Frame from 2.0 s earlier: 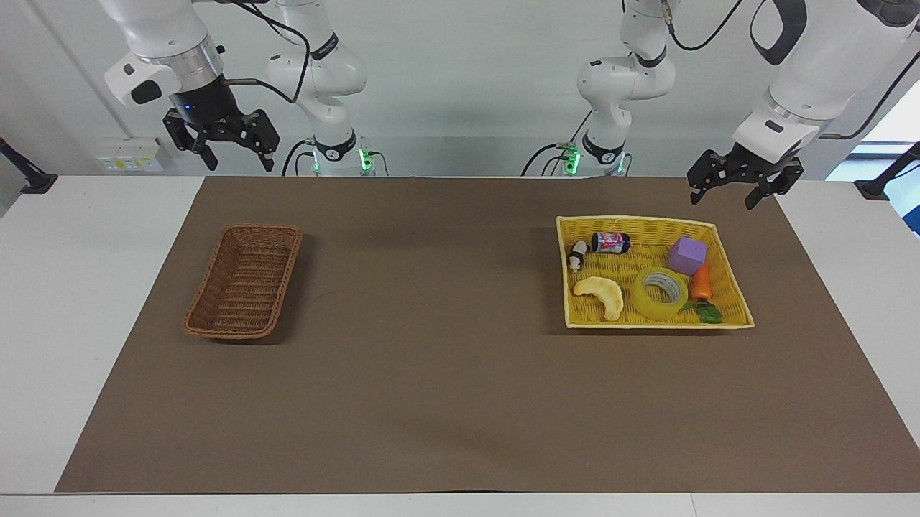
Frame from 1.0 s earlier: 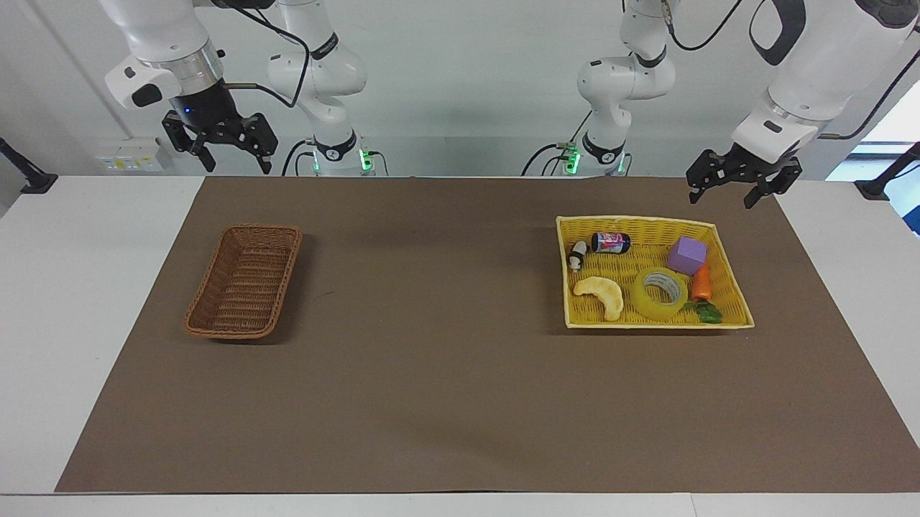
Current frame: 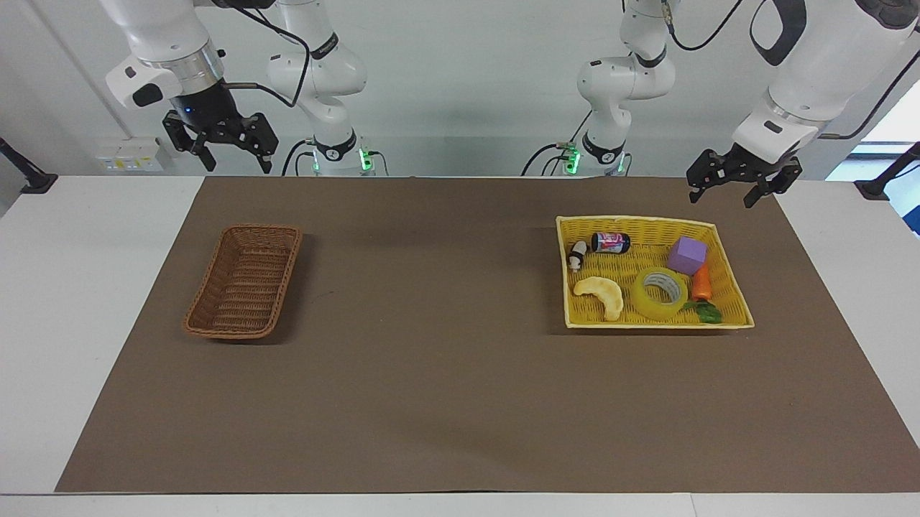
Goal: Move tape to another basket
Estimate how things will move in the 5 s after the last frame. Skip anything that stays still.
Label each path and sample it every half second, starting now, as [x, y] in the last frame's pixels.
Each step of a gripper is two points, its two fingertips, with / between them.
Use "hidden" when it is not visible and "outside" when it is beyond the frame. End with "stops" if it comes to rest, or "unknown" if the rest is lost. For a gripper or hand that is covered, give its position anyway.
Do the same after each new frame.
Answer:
robot's left gripper: [696, 199]/[746, 203] [696, 199]/[746, 203] [696, 199]/[747, 203] [696, 199]/[747, 203] [708, 201]/[757, 203] [712, 223]/[758, 223] [702, 249]/[739, 239] [682, 268]/[713, 252] [667, 282]/[694, 268] [657, 286]/[671, 280] [661, 288]/[668, 285]

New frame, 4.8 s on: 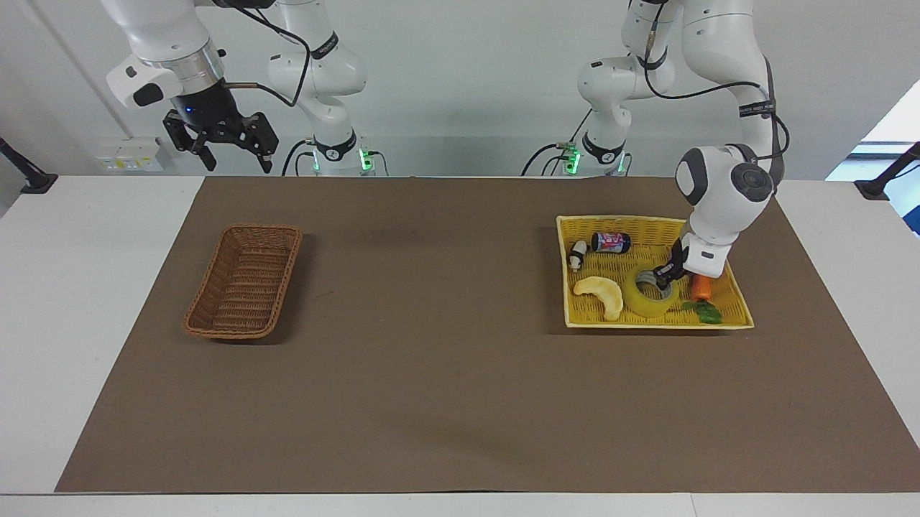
yellow tape roll: [651, 292] [657, 290] [664, 281] [653, 262] [593, 241] [531, 221] [501, 214] [496, 217] [492, 221] [482, 227] [452, 242]
robot's left gripper: [661, 288]/[668, 285] [665, 287]/[672, 284] [677, 277]/[686, 274] [677, 258]/[686, 256] [607, 244]/[616, 244] [540, 227]/[549, 229] [516, 219]/[525, 222] [511, 225]/[520, 228] [509, 226]/[518, 229] [521, 227]/[551, 235] [584, 242]/[618, 245]
robot's right gripper: [215, 166]/[267, 169] [215, 167]/[267, 169] [239, 169]/[289, 167] [321, 174]/[368, 171] [409, 190]/[452, 191] [459, 225]/[498, 226] [466, 223]/[504, 224] [463, 223]/[501, 220] [477, 225]/[487, 224] [473, 230]/[473, 230] [443, 245]/[443, 245]

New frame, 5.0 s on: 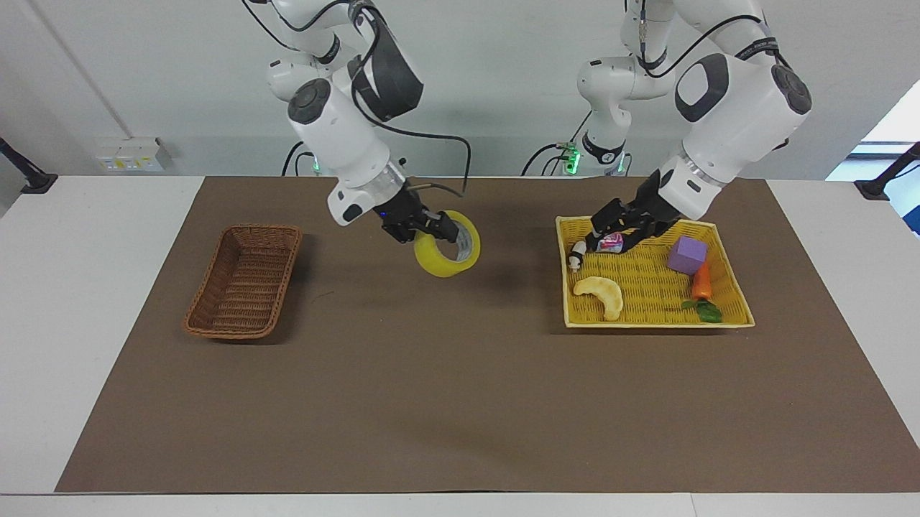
yellow tape roll: [447, 244] [329, 273] [265, 277] [262, 276] [260, 274] [257, 272] [251, 270] [244, 268] [232, 266] stops
brown wicker basket: [244, 281] [244, 281] [244, 281] [244, 281] [244, 281] [241, 281] [237, 280] [229, 279] [220, 279] stops
robot's left gripper: [589, 242]/[623, 245] [662, 249]/[705, 245] [693, 218]/[741, 217] [705, 201]/[753, 198] [709, 192]/[757, 189] [710, 192]/[758, 189] [710, 192]/[758, 189] [707, 192]/[755, 189] [701, 191]/[750, 190] [712, 192]/[760, 189] [713, 192]/[760, 189]
robot's right gripper: [438, 247]/[438, 247] [322, 279]/[322, 279] [257, 282]/[257, 282] [256, 281]/[256, 281] [254, 281]/[254, 281] [252, 279]/[252, 279] [245, 277]/[245, 277] [237, 276]/[237, 276] [227, 276]/[227, 276] [223, 272]/[223, 272] [224, 269]/[225, 269]

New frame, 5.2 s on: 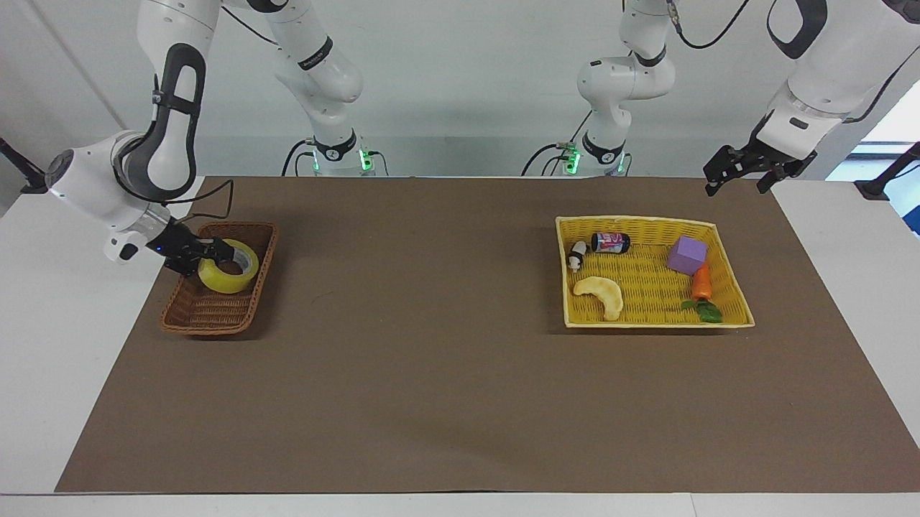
yellow tape roll: [227, 266] [216, 279] stops
robot's right gripper: [220, 273]/[223, 272] [182, 283]/[212, 276] [141, 278]/[183, 272] [192, 225]/[240, 229] [240, 182]/[286, 190] [256, 168]/[301, 178] [208, 163]/[257, 172] [208, 163]/[258, 170] [206, 164]/[257, 171] [183, 153]/[233, 159] [191, 149]/[241, 155]

